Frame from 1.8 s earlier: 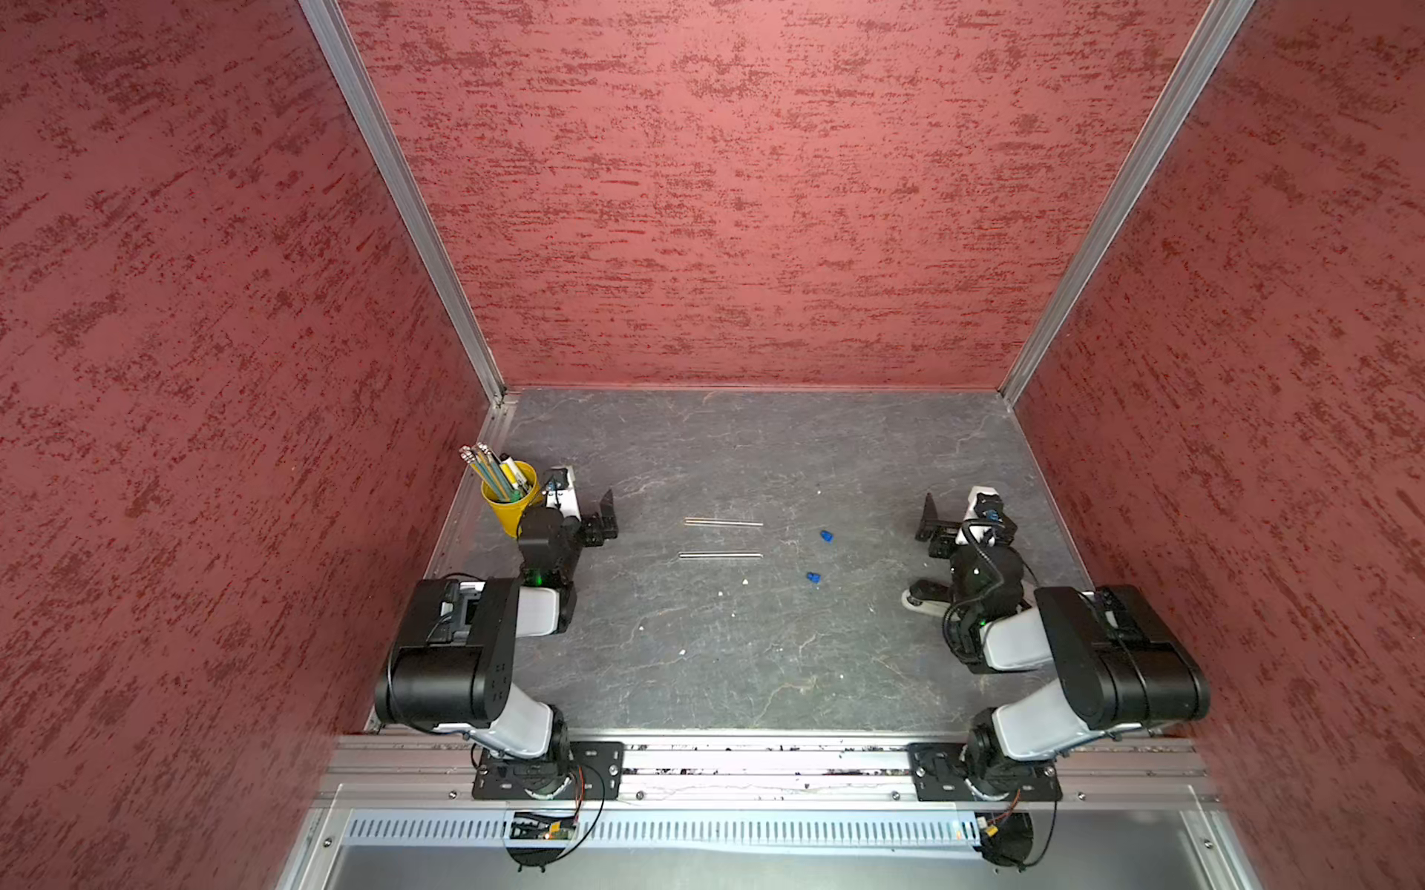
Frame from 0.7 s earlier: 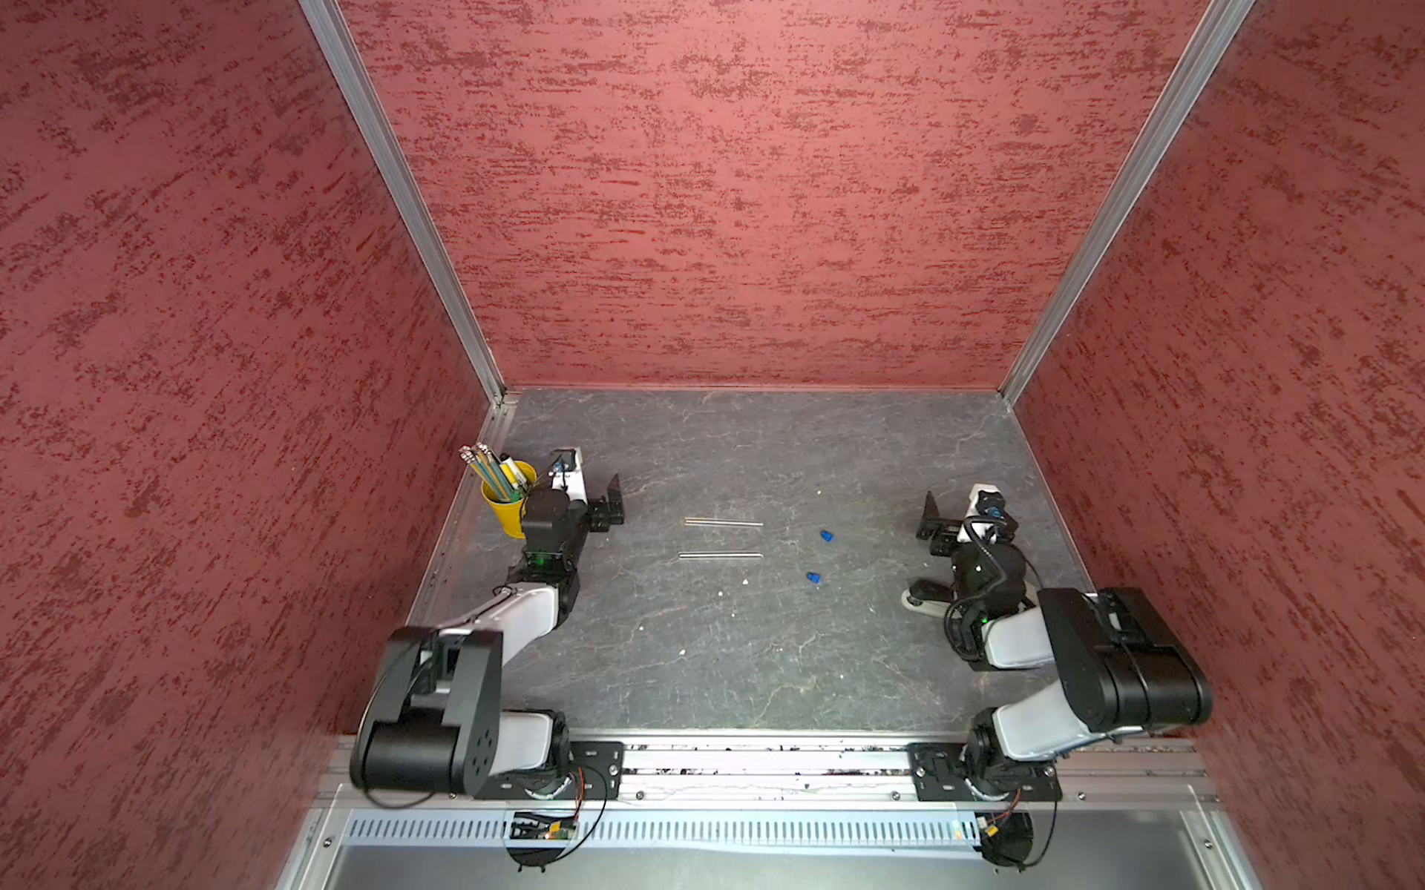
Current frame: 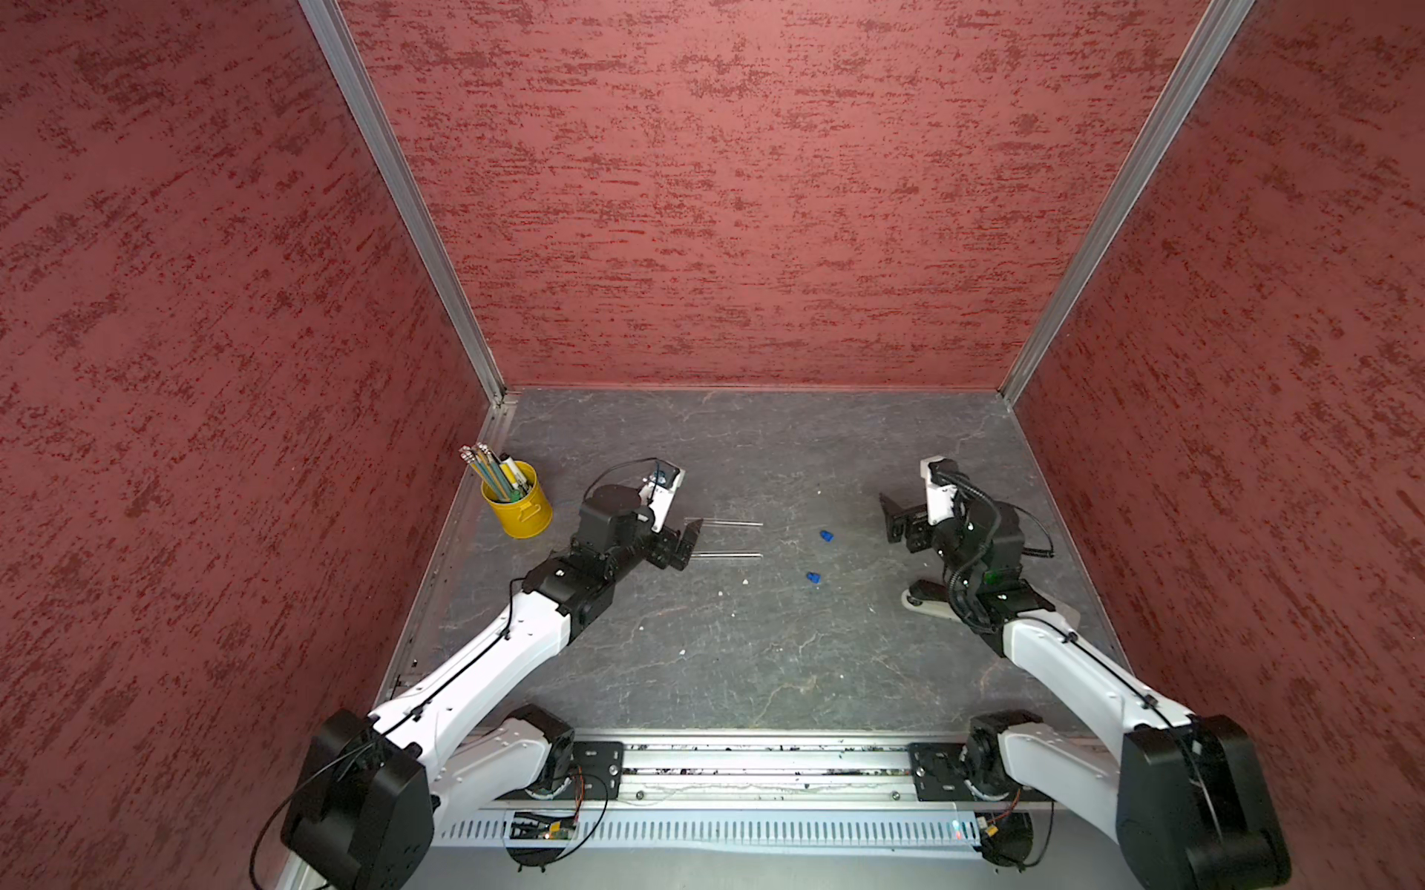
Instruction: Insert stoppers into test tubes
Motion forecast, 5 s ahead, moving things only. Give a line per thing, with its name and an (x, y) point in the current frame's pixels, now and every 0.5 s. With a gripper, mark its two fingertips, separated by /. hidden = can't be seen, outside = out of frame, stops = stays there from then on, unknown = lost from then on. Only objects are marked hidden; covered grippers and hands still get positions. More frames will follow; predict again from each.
robot's left gripper: (649, 493)/(699, 522) (663, 515)/(709, 549) (672, 518)/(713, 555) (676, 522)/(714, 560) (677, 522)/(715, 561) (677, 523)/(714, 562) (677, 524)/(714, 563) (677, 524)/(714, 563) (676, 524)/(713, 563) (677, 523)/(713, 564) (686, 508)/(713, 556)
robot's right gripper: (881, 496)/(933, 480) (842, 527)/(876, 496) (839, 545)/(859, 521) (831, 543)/(842, 529) (830, 548)/(839, 536) (829, 549)/(838, 538) (828, 547)/(836, 537) (826, 543)/(834, 534) stops

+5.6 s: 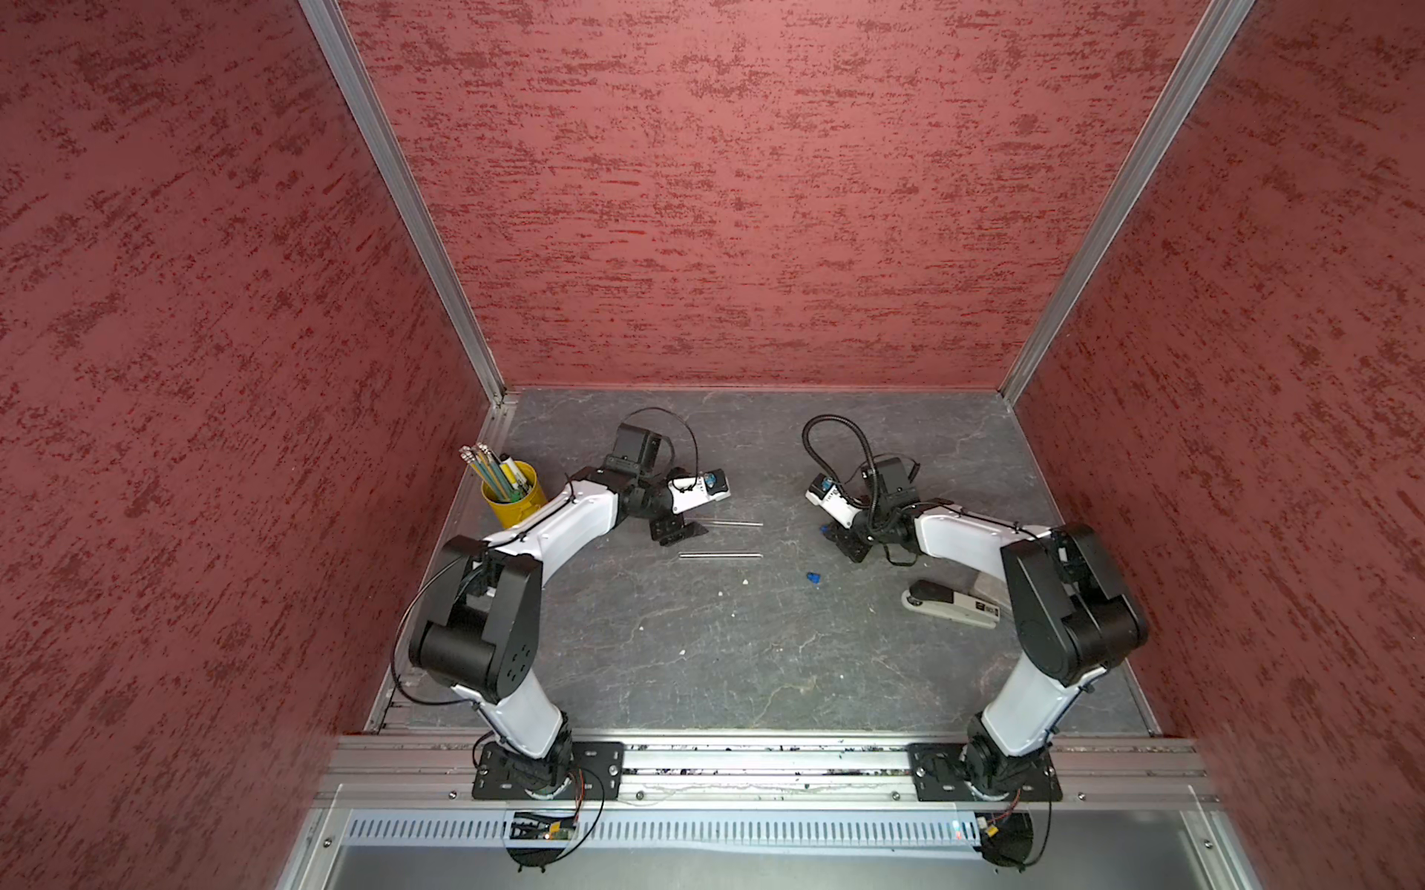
small blue stopper: (826, 534) (824, 532) (824, 532) (824, 532) (824, 532) (824, 532) (824, 532) (824, 532) (811, 535) (797, 532) (786, 536)
robot's left gripper: (696, 495)/(704, 531) (704, 503)/(704, 527) (713, 499)/(712, 520) (715, 511)/(714, 530) stops
robot's right gripper: (826, 535)/(829, 530) (824, 534)/(828, 529) (826, 535)/(829, 530) (826, 536)/(830, 531) (826, 536)/(829, 532) (826, 537)/(829, 532) (825, 537)/(829, 532) (824, 537)/(828, 532) (813, 541)/(816, 536) (800, 536)/(803, 531) (789, 541)/(791, 536)

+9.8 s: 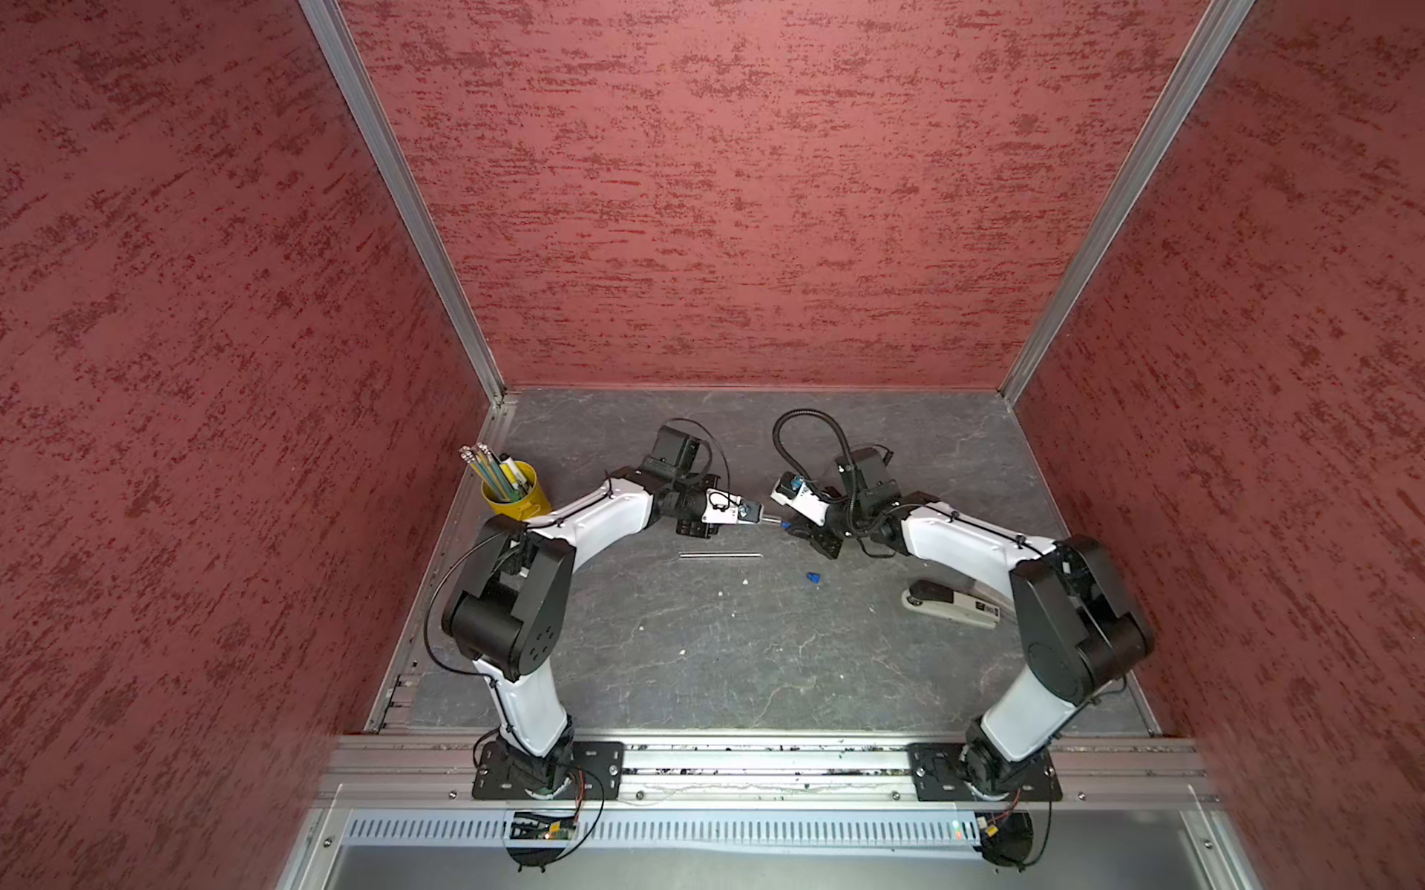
robot's right gripper: (787, 531)/(789, 525) (787, 531)/(789, 525) (787, 530)/(789, 525) (786, 531)/(788, 525) (786, 531)/(788, 525) (784, 534)/(788, 521) (785, 537)/(793, 514) (800, 534)/(811, 510) stops

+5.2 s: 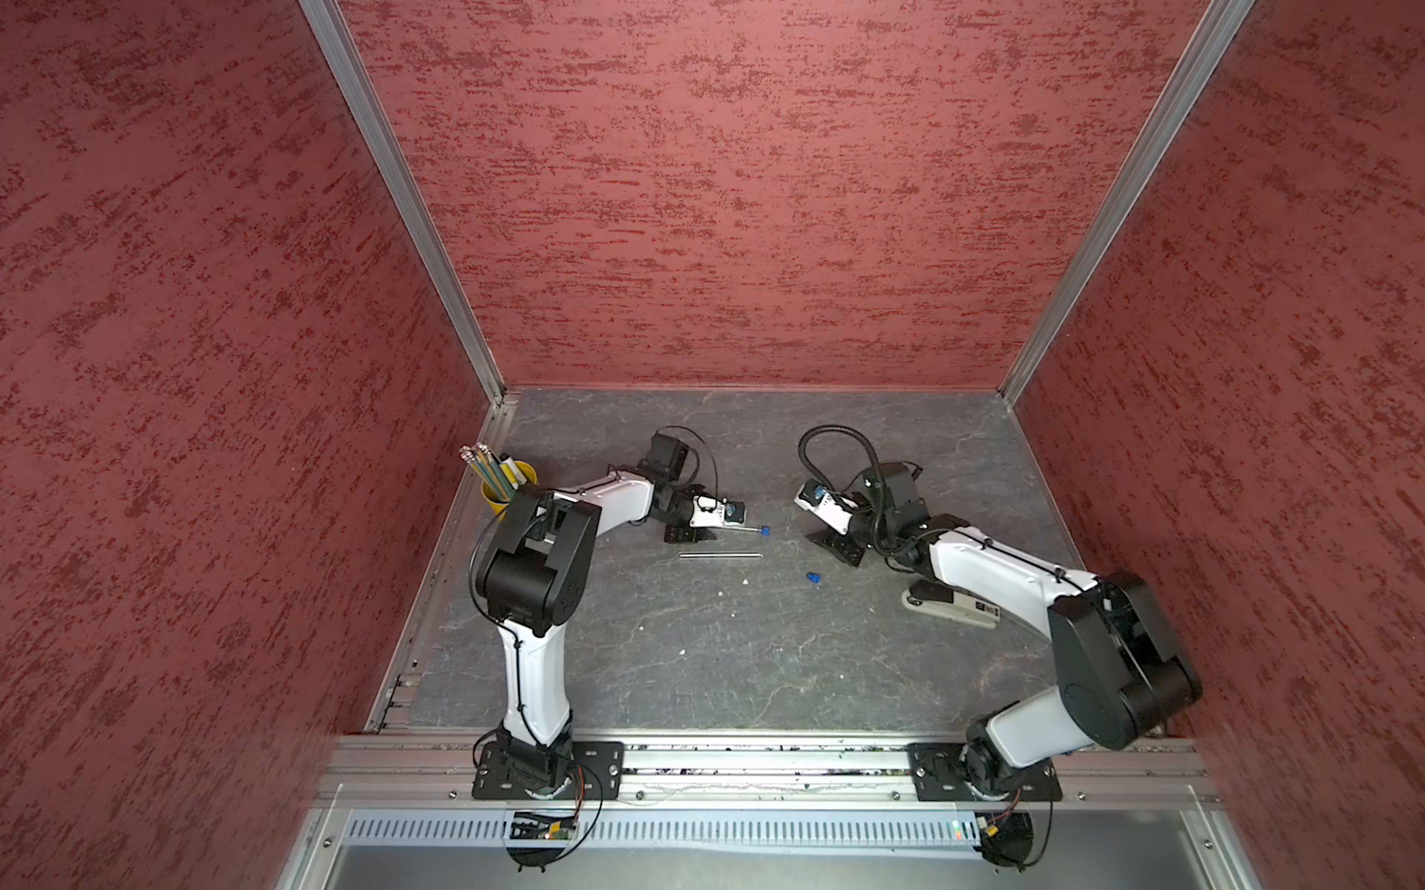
robot's left gripper: (715, 518)/(712, 537) (714, 509)/(711, 530) (715, 522)/(713, 544) (717, 540)/(717, 561) (716, 555)/(716, 574) (717, 551)/(717, 570) (719, 539)/(719, 559) stops

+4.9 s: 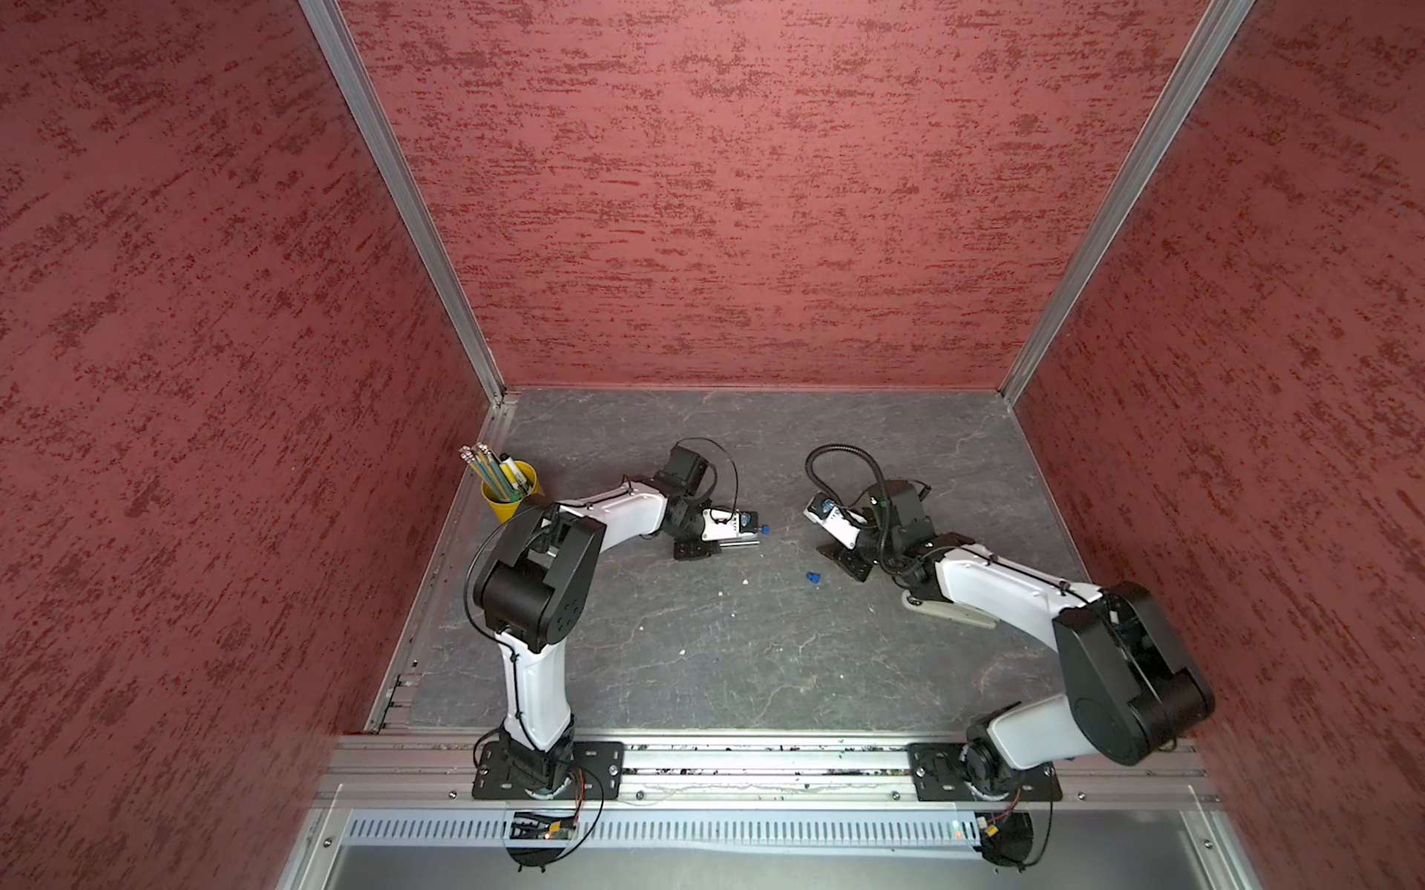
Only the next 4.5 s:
robot's right gripper: (820, 549)/(832, 528) (822, 565)/(834, 544) (815, 587)/(825, 567) (813, 588)/(821, 571) (813, 588)/(819, 574) (813, 584)/(817, 574) (813, 583)/(817, 575) (813, 581)/(816, 573) (810, 577)/(813, 570) (802, 569)/(805, 562)

